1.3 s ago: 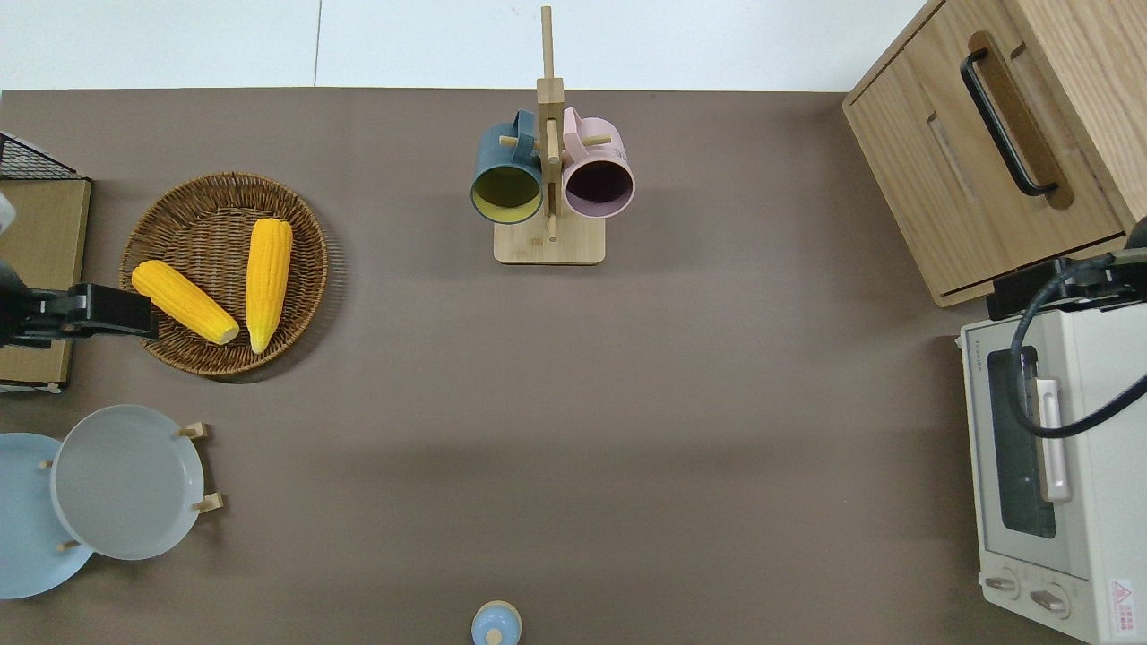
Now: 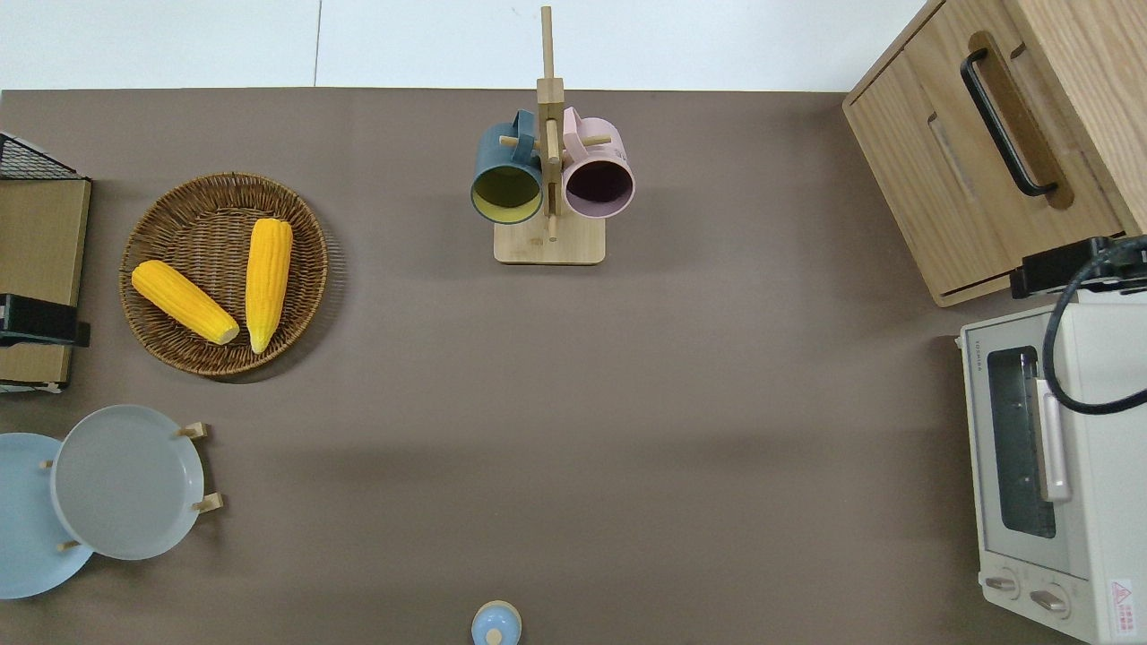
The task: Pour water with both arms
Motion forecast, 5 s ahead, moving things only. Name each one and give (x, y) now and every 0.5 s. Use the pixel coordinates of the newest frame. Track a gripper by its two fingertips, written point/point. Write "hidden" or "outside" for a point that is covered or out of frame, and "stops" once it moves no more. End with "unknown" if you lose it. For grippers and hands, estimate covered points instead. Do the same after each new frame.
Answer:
right gripper: outside outside outside (796, 158)/(835, 186) (748, 169)/(786, 186) (700, 179)/(737, 185) (661, 186)/(697, 184) (646, 186)/(682, 182) (631, 186)/(667, 179) (622, 186)/(658, 179) (619, 186)/(653, 179)

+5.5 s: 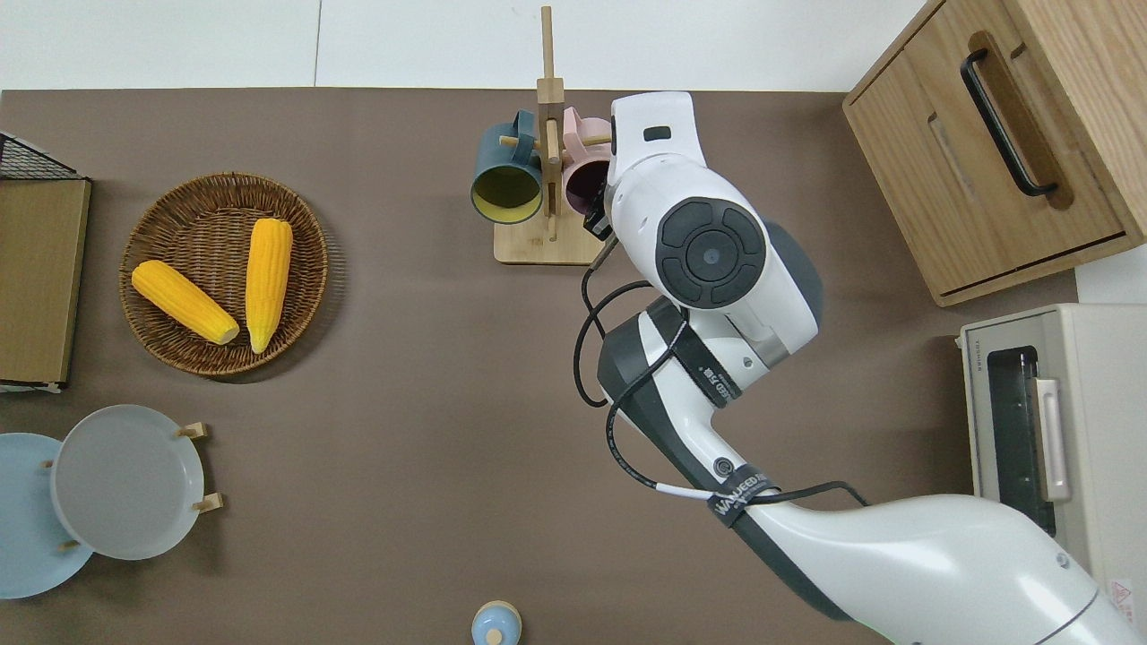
pink mug: (597, 170) (593, 170) (596, 170) (599, 169) (601, 167) (604, 165) (608, 162) (619, 157) (660, 148) (721, 148) (778, 174)
right gripper: (606, 183)/(636, 176) (611, 181)/(628, 177) (617, 181)/(629, 179) (622, 179)/(632, 177) (626, 177)/(637, 174) (631, 174)/(641, 170) (636, 171)/(647, 167) (649, 166)/(660, 162) (692, 157)/(703, 153) (756, 156)/(767, 153) (815, 177)/(826, 176)

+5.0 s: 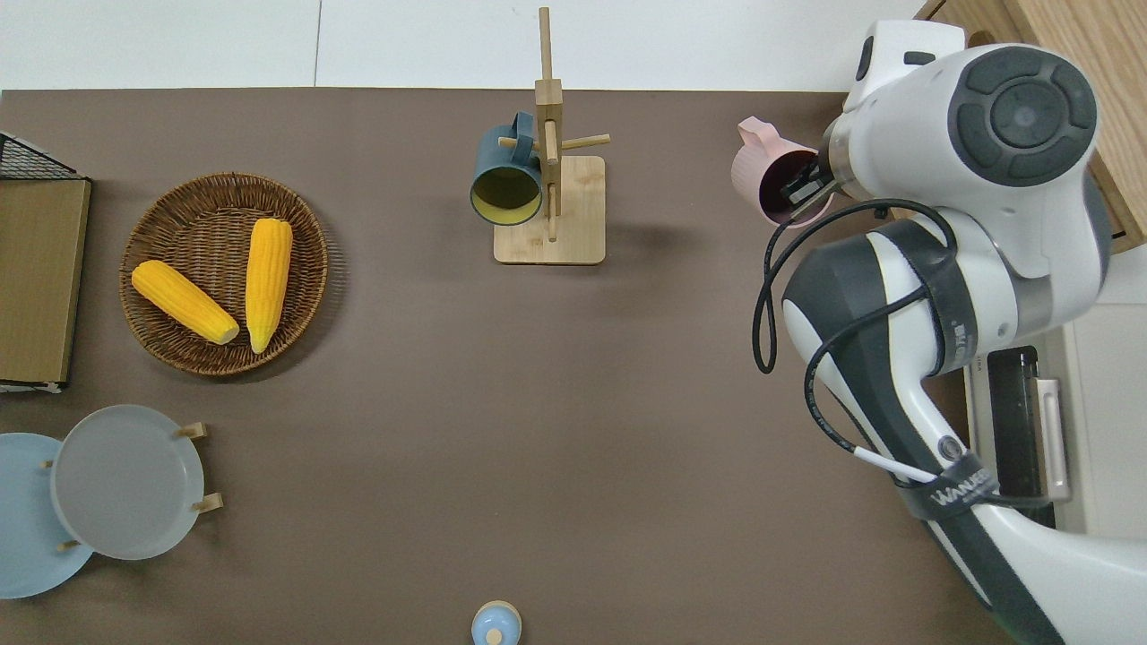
pink mug: (778, 174) (786, 216) (760, 282) (701, 364) (616, 397) (490, 399) (421, 398) (396, 402) (374, 404) (366, 400) (362, 398)
white and silver bottle: hidden hidden hidden (29, 312) (43, 349) (86, 399) (115, 427) (129, 437) (142, 446) (142, 446) (153, 445)
left gripper: outside outside outside (54, 283)/(59, 326) (74, 331)/(76, 368) (128, 389)/(121, 423) (161, 419)/(151, 453) (175, 430)/(165, 464) (186, 439)/(177, 473) (186, 439)/(177, 473) (198, 438)/(189, 472)
right gripper: (815, 177)/(826, 176) (824, 222)/(836, 221) (798, 290)/(811, 290) (735, 371)/(749, 373) (650, 407)/(664, 409) (522, 412)/(535, 416) (449, 412)/(461, 417) (420, 415)/(431, 420) (393, 417)/(405, 423) (379, 414)/(405, 425) (407, 405)/(439, 419)

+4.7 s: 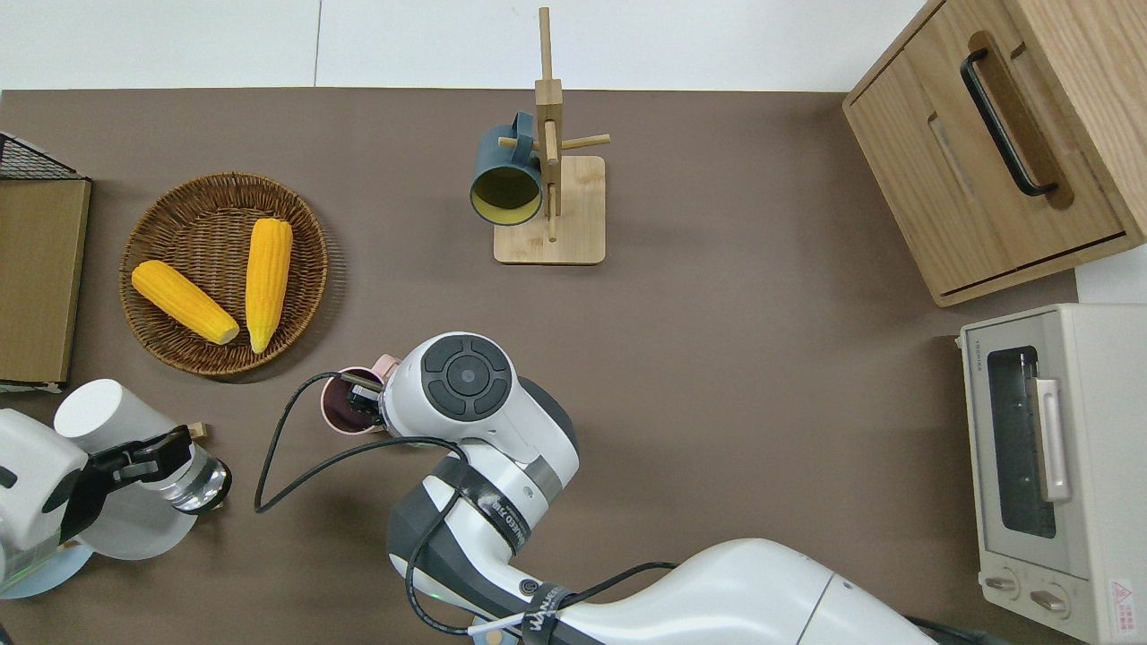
white and silver bottle: (142, 446) (163, 444) (189, 444) (246, 458) (298, 470) (313, 471) (329, 473) stops
left gripper: (186, 439)/(177, 473) (208, 438)/(199, 472) (234, 440)/(224, 473) (291, 459)/(279, 485) (342, 475)/(328, 496) (355, 473)/(341, 490) (368, 472)/(353, 485) (374, 467)/(359, 480) stops
right gripper: (373, 412)/(405, 426) (436, 399)/(469, 413) (522, 381)/(557, 395) (756, 338)/(792, 352) (959, 301)/(997, 314) outside outside outside outside (1082, 267)/(1112, 285) (1084, 267)/(1115, 285)

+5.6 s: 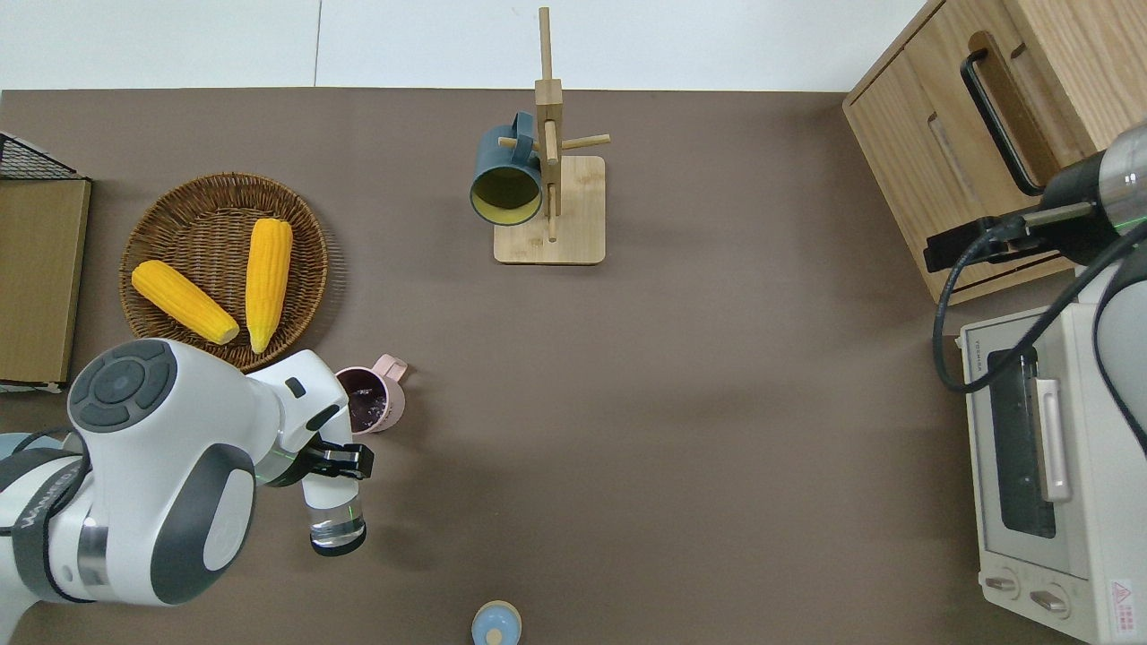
white and silver bottle: (330, 477) (324, 478) (323, 478) (323, 477) (326, 472) (317, 476) (299, 488) (191, 444) (66, 385) hidden hidden
left gripper: (371, 462)/(357, 477) (367, 464)/(353, 478) (367, 463)/(353, 477) (366, 461)/(352, 475) (367, 462)/(352, 476) (358, 471)/(343, 489) (342, 487)/(327, 510) (230, 438)/(222, 468) (100, 371)/(100, 407) outside outside

